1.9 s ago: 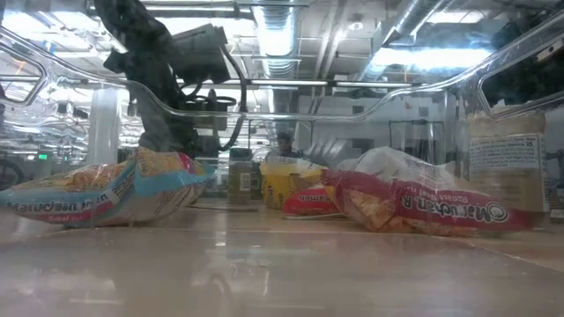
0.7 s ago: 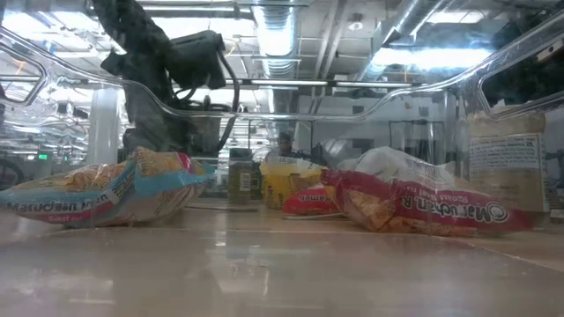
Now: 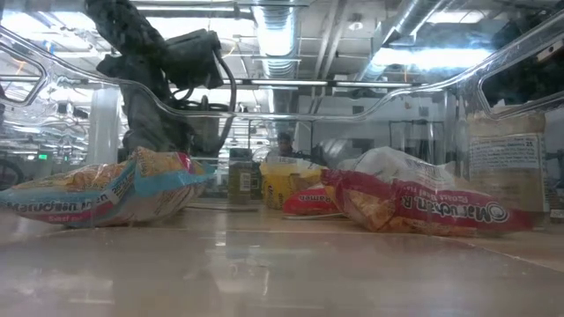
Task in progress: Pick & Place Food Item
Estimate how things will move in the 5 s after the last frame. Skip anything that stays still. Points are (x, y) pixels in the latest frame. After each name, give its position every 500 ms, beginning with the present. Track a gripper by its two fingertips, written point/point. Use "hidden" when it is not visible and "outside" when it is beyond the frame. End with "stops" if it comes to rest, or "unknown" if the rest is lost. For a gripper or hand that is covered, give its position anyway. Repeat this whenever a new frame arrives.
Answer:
metal spoon: (211, 207) (211, 207) (210, 202) (208, 197) (216, 148) (228, 102) (251, 74) (260, 77) (269, 80) (274, 81) (274, 85)
robot's left gripper: (183, 209)/(182, 210) (183, 209)/(183, 210) (182, 209)/(182, 210) (186, 200)/(186, 200) (204, 152)/(205, 152) (241, 94)/(241, 93) (260, 62)/(260, 61) (278, 75)/(278, 75) stops
robot's right gripper: (442, 82)/(442, 82) (442, 81)/(442, 81) (442, 82)/(442, 82) (442, 81)/(442, 81) (442, 81)/(442, 81) (442, 81)/(442, 81) (442, 82)/(442, 82) (441, 76)/(441, 76) (431, 57)/(431, 57) (420, 61)/(420, 61) (377, 65)/(377, 65)

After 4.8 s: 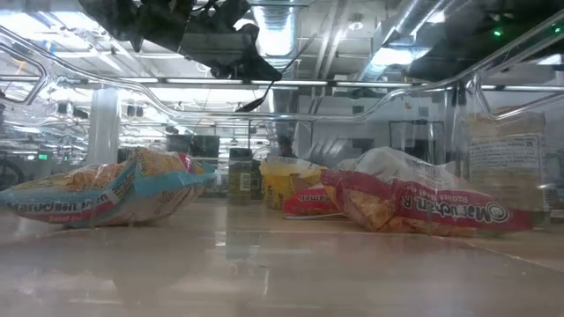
metal spoon: (274, 81) (273, 92) (272, 102) (271, 113) (271, 113) (274, 116) (275, 117) (275, 117) (275, 118) (276, 123) (281, 125)
robot's left gripper: (277, 76)/(278, 75) (273, 83)/(273, 82) (278, 99)/(278, 99) (278, 103)/(279, 103) (278, 103)/(279, 103) (281, 107)/(282, 107) (281, 110)/(281, 110) (280, 111)/(281, 111) (280, 111)/(281, 111) (280, 110)/(284, 111) (274, 101)/(283, 101)
robot's right gripper: (397, 67)/(397, 67) (353, 65)/(353, 65) (335, 85)/(335, 85) (328, 82)/(332, 89) (323, 57)/(330, 74) (308, 69)/(315, 83) (293, 75)/(300, 88) (298, 79)/(303, 87) (300, 82)/(301, 84) (300, 85)/(301, 85) (301, 90)/(302, 90)

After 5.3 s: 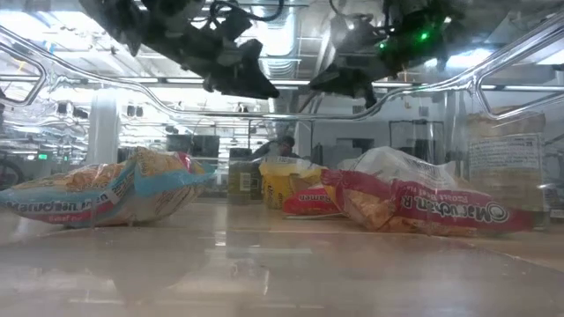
metal spoon: (287, 123) (312, 119) (339, 118) (368, 120) (391, 127) (401, 140) (406, 153) (412, 167) hidden hidden hidden
robot's left gripper: (267, 93)/(276, 92) (268, 82)/(275, 80) stops
robot's right gripper: (309, 84)/(309, 84) (330, 75)/(330, 75) (351, 65)/(351, 65) (385, 67)/(385, 67) (398, 86)/(398, 86) (391, 107)/(391, 108) (393, 122)/(393, 122) (398, 131)/(398, 131) (399, 134)/(400, 135) (400, 137)/(403, 140) (400, 138)/(405, 142)

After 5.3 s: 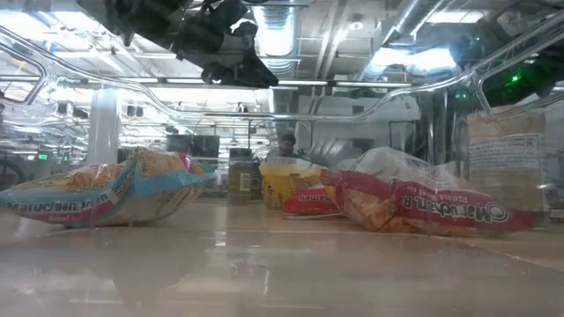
robot's left gripper: (268, 83)/(275, 81) (268, 83)/(275, 81) (268, 83)/(275, 81) (268, 83)/(275, 81) (268, 83)/(275, 81) (268, 83)/(275, 81) (274, 82)/(279, 80) (276, 91)/(275, 89) (277, 97)/(276, 94) (278, 130)/(280, 134) (278, 131)/(277, 137)
robot's right gripper: (402, 142)/(409, 147) (411, 152)/(419, 157) (413, 148)/(421, 152) (421, 149)/(429, 151) (420, 143)/(428, 146) (394, 126)/(395, 126) (379, 103)/(379, 103) (376, 93)/(376, 93) stops

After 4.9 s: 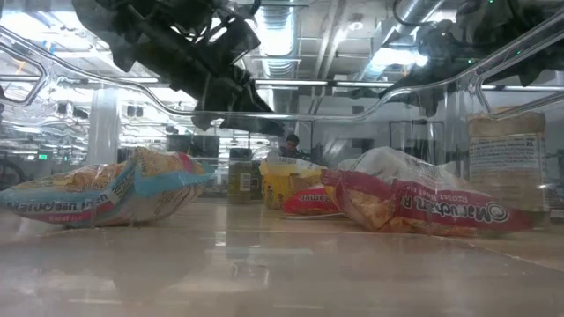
yellow ramen packet: (295, 184) (295, 184) (295, 184) (295, 185) (295, 185) (295, 185) (294, 183) (294, 175) (295, 125) (294, 113) (290, 119)
robot's left gripper: (281, 126)/(280, 132) (274, 136)/(273, 143) (274, 147)/(273, 158) (276, 165)/(275, 177) (276, 168)/(275, 174) (276, 169)/(276, 172) (277, 169)/(277, 169) (280, 158)/(280, 158) (282, 82)/(282, 82) (282, 75)/(282, 75) (279, 81)/(279, 81)

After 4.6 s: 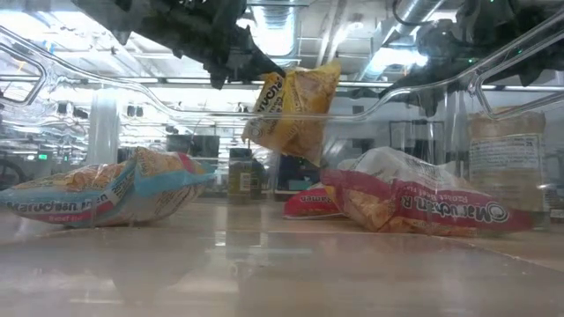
yellow ramen packet: (293, 114) (289, 120) (289, 119) (289, 120) (289, 121) (289, 122) (289, 122) (289, 121) (297, 125) (316, 137) (311, 114)
robot's left gripper: (282, 76)/(282, 76) (280, 81)/(280, 81) (280, 81)/(280, 81) (280, 81)/(280, 81) (280, 81)/(280, 81) (280, 81)/(280, 81) (280, 81)/(280, 81) (280, 81)/(280, 81) (279, 83)/(281, 80) (275, 79)/(280, 70) (272, 73)/(277, 64)
robot's right gripper: (376, 92)/(376, 93) (378, 81)/(378, 81) (364, 80)/(363, 83) (339, 77)/(338, 86) (325, 76)/(323, 84) (326, 81)/(324, 87) (325, 80)/(324, 85) (325, 83)/(325, 83) (325, 83)/(325, 83) (325, 84)/(325, 84) (319, 55)/(319, 55)

